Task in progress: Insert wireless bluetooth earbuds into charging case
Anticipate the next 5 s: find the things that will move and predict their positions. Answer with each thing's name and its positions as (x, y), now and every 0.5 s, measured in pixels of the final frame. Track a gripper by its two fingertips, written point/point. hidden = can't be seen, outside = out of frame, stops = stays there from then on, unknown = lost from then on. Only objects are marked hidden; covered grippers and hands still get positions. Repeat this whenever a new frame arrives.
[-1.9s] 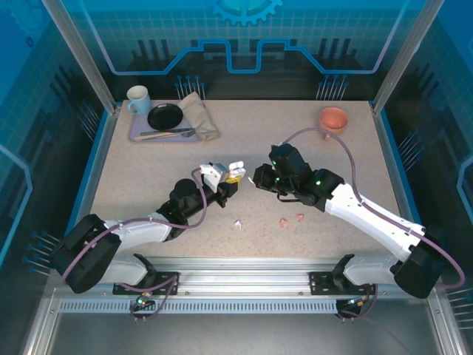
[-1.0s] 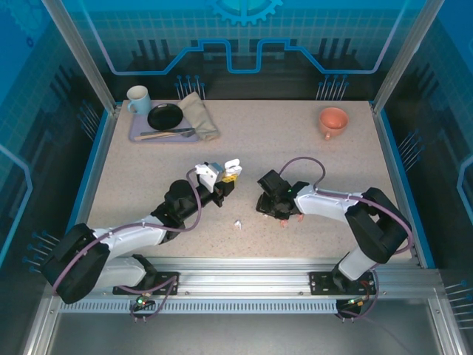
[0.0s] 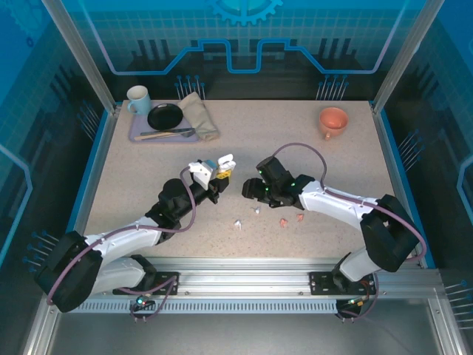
white wireless earbud: (257, 210) hidden hidden hidden (253, 214) (255, 208) (256, 205) (256, 205) (258, 205) (267, 203) (269, 203)
robot's right gripper: (249, 187)/(263, 191) (255, 208)/(270, 203) (255, 210)/(266, 205) (259, 206)/(263, 205) (259, 211)/(263, 212) (258, 204)/(264, 209) (273, 191)/(282, 197) (253, 198)/(267, 195) (257, 200)/(270, 196) (274, 195)/(287, 193) (275, 197)/(290, 199)

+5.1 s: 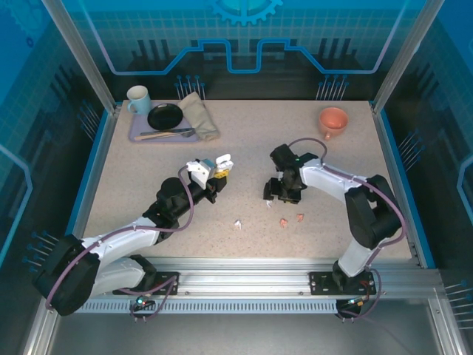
white earbud charging case: (224, 163) (222, 162) (222, 161) (221, 161) (221, 160) (222, 161) (225, 160) (229, 154) (239, 141) (242, 136) (244, 134)
white wireless earbud: (269, 203) (269, 203) (269, 203) (269, 203) (269, 204) (271, 202) (271, 189) hidden hidden hidden hidden
robot's left gripper: (222, 165)/(226, 168) (221, 163)/(225, 166) (219, 162)/(224, 165) (219, 162)/(224, 165) (220, 162)/(224, 165) (221, 162)/(225, 165) (223, 163)/(227, 166) (226, 155)/(231, 159) (242, 143)/(246, 146) (246, 136)/(250, 140) (246, 133)/(250, 137)
robot's right gripper: (271, 196)/(287, 199) (264, 198)/(280, 200) (266, 199)/(277, 200) (267, 199)/(275, 200) (269, 199)/(275, 199) (272, 199)/(278, 200) (271, 174)/(277, 176) (269, 136)/(276, 138) (254, 122)/(260, 122) (249, 119)/(255, 120) (248, 121)/(253, 122)

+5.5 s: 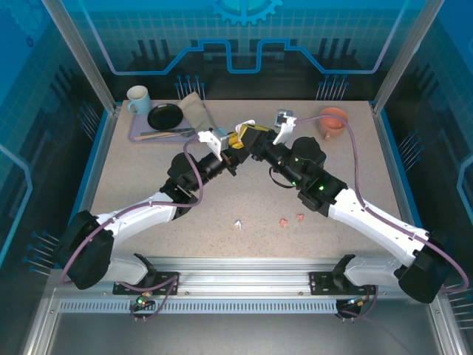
robot's right gripper: (248, 122)/(253, 123) (247, 125)/(251, 126) (245, 128)/(250, 128) (242, 128)/(250, 129) (239, 128)/(251, 130) (240, 127)/(252, 130) (248, 128)/(263, 133) (246, 129)/(259, 137) (239, 132)/(252, 141) (234, 133)/(247, 141) (231, 129)/(245, 137)

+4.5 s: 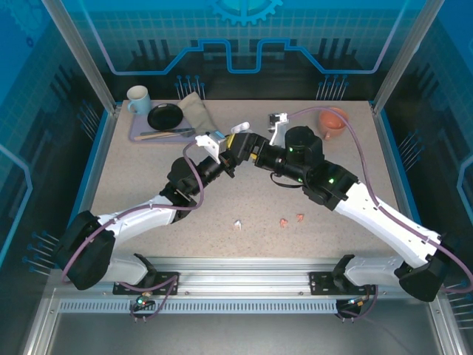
white earbud charging case: (240, 132) (240, 132) hidden hidden hidden hidden hidden (241, 146) (241, 146) (241, 148) hidden
robot's left gripper: (241, 135)/(246, 139) (241, 135)/(246, 139) (241, 138)/(246, 141) (242, 139)/(246, 143) (241, 139)/(246, 143) (241, 140)/(245, 144) (243, 142)/(247, 146) (242, 145)/(246, 149) (241, 148)/(245, 152) stops
robot's right gripper: (234, 133)/(247, 141) (231, 129)/(245, 138) (230, 124)/(243, 133) (229, 122)/(243, 131) (237, 125)/(251, 134) (236, 127)/(249, 136) (230, 125)/(244, 134) (238, 135)/(253, 142) (249, 144)/(261, 146) (239, 143)/(249, 144) (236, 144)/(246, 145)

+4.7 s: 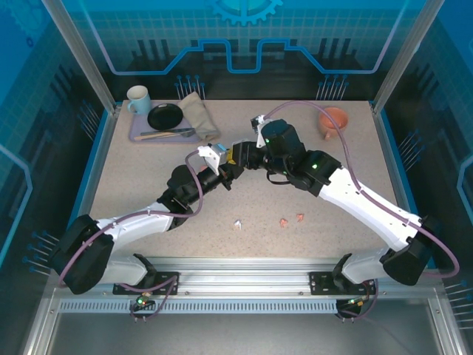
robot's right gripper: (237, 145)/(247, 145) (236, 144)/(244, 144) (239, 143)/(243, 143) (245, 135)/(248, 136) (242, 136)/(244, 139) (244, 140)/(245, 143) (246, 142)/(247, 144) (251, 144)/(254, 148) (248, 143)/(252, 147) (248, 140)/(255, 145) (241, 135)/(249, 138)

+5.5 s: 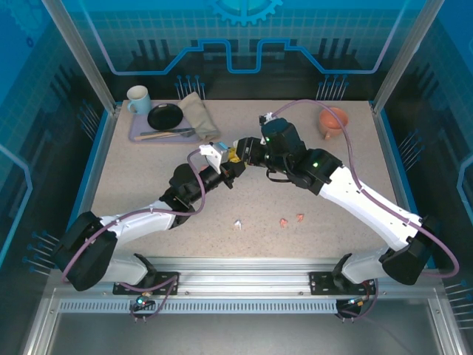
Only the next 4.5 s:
robot's left gripper: (242, 149)/(246, 152) (242, 149)/(246, 153) (240, 148)/(244, 152) (242, 150)/(246, 153) (242, 154)/(246, 157) (242, 153)/(246, 157) (241, 153)/(245, 157) (239, 152)/(243, 156) (241, 157)/(244, 161) (242, 159)/(245, 163)
robot's right gripper: (243, 141)/(251, 144) (245, 143)/(253, 144) (243, 141)/(251, 143) (236, 138)/(244, 139) (238, 143)/(244, 144) (245, 146)/(251, 146) (244, 145)/(248, 145) (242, 142)/(244, 140) (245, 147)/(247, 146) (240, 147)/(241, 146)

